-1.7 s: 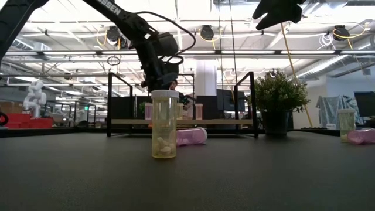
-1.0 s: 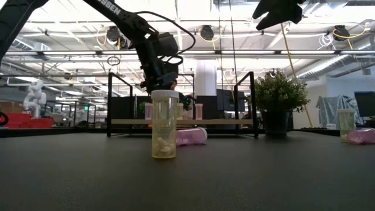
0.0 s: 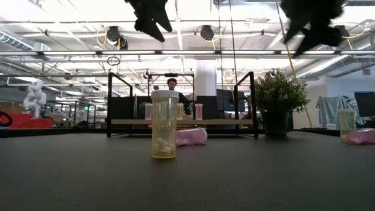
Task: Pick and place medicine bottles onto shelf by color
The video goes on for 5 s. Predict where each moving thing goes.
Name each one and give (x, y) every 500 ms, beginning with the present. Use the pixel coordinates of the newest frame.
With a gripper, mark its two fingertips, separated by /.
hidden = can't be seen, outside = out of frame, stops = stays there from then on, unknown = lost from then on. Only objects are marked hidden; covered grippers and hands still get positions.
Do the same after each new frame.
yellow pill bottle: (347, 125) (347, 125) (342, 123) (337, 119) (332, 116) (308, 96) (280, 71) (251, 46) (251, 46) (251, 46) (243, 41)
left gripper: (164, 42)/(172, 32) (165, 42)/(171, 29) (168, 38)/(176, 23) (173, 33)/(182, 17) (178, 29)/(189, 10) (199, 31)/(211, 11) (225, 35)/(237, 14) (251, 39)/(262, 17) (251, 37)/(263, 22) (251, 42)/(264, 29) (243, 35)/(253, 25)
right gripper: (284, 43)/(293, 57) outside outside outside (323, 127)/(332, 124) (302, 107)/(311, 105) (275, 81)/(284, 82) (248, 55)/(258, 59) (248, 55)/(257, 58) (248, 55)/(258, 59) (250, 47)/(255, 53)

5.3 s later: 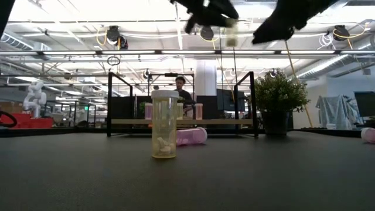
yellow pill bottle: (231, 32) (190, 30) (195, 21) (200, 11) (204, 3) hidden hidden hidden (211, 1) hidden hidden
left gripper: (231, 26)/(238, 18) (189, 26)/(196, 22) (193, 18)/(196, 14) (197, 10)/(196, 6) (200, 4)/(196, 0) outside outside outside (210, 4)/(206, 0) outside outside
right gripper: (253, 35)/(252, 43) (262, 17)/(262, 26) (247, 11)/(249, 18) (232, 5)/(237, 9) (220, 0)/(227, 2) (220, 0)/(228, 0) (215, 0)/(220, 0) (215, 0)/(220, 0) (216, 0)/(219, 2) stops

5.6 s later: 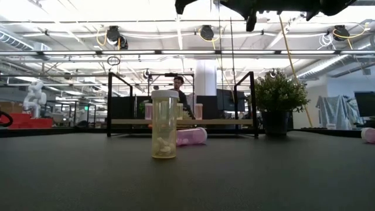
yellow pill bottle: hidden hidden (204, 18) (189, 75) (179, 109) stops
left gripper: outside outside (197, 15)/(202, 9) (186, 71)/(191, 67) (180, 105)/(185, 103) (179, 105)/(185, 106) (179, 105)/(185, 106) (179, 105)/(185, 105) (180, 104)/(185, 104) (177, 64)/(183, 63) (192, 25)/(188, 18)
right gripper: (217, 0)/(220, 2) (217, 0)/(220, 2) (221, 28)/(225, 42) (222, 31)/(227, 45) (222, 33)/(229, 46) (222, 33)/(229, 46) (222, 33)/(229, 46) (223, 34)/(229, 47) (224, 36)/(230, 49) (254, 59)/(263, 72) (334, 109)/(343, 113)

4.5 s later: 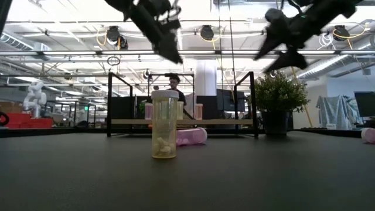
pink pill bottle: (370, 135) (370, 135) (371, 135) (372, 135) (374, 135) (374, 135) (374, 135) (374, 135) (370, 135) (352, 123) (270, 69)
left gripper: (177, 64)/(183, 63) (192, 25)/(188, 18) outside outside outside (204, 8)/(201, 2) (200, 17)/(205, 10) (199, 21)/(203, 14) (196, 23)/(202, 17) (190, 33)/(196, 27) (201, 30)/(206, 22)
right gripper: (254, 59)/(263, 72) (334, 109)/(343, 113) outside outside outside outside outside outside (374, 139)/(373, 130) (372, 130)/(366, 121) (274, 82)/(277, 80)

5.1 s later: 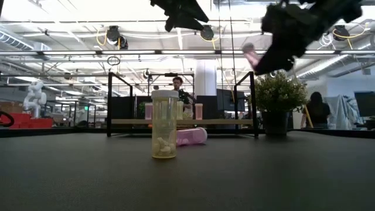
pink pill bottle: (253, 58) (213, 51) (198, 53) (198, 53) (185, 59) (163, 69) (142, 97) (148, 106) (147, 110) stops
left gripper: (203, 29)/(209, 21) (200, 33)/(201, 22) (194, 47)/(199, 40) (194, 46)/(200, 40) (182, 52)/(187, 48) (162, 62)/(166, 60) (142, 91)/(146, 89) (148, 100)/(152, 98) (147, 105)/(152, 103) (148, 93)/(153, 91) (149, 81)/(154, 79)
right gripper: (255, 73)/(259, 72) (214, 65)/(217, 66) (198, 65)/(202, 67) (198, 65)/(202, 67) (200, 58)/(205, 63) (202, 46)/(209, 55) (203, 48)/(212, 56) (204, 50)/(213, 57) (204, 50)/(213, 57) (205, 48)/(212, 57) (206, 46)/(212, 56)

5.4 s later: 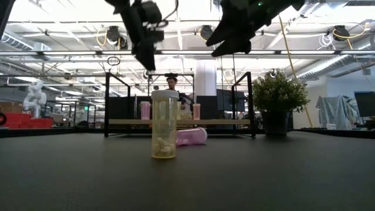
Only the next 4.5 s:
light red pill bottle: hidden hidden hidden hidden hidden hidden (280, 8) (251, 1) (244, 4) (240, 11)
left gripper: (149, 71)/(155, 70) (166, 54)/(176, 44) (198, 11)/(193, 8) outside outside outside outside outside outside outside
right gripper: (206, 45)/(212, 56) (247, 54)/(251, 67) outside outside outside outside (275, 13)/(281, 9) (248, 0)/(254, 1) (238, 4)/(242, 6) (234, 19)/(238, 14)

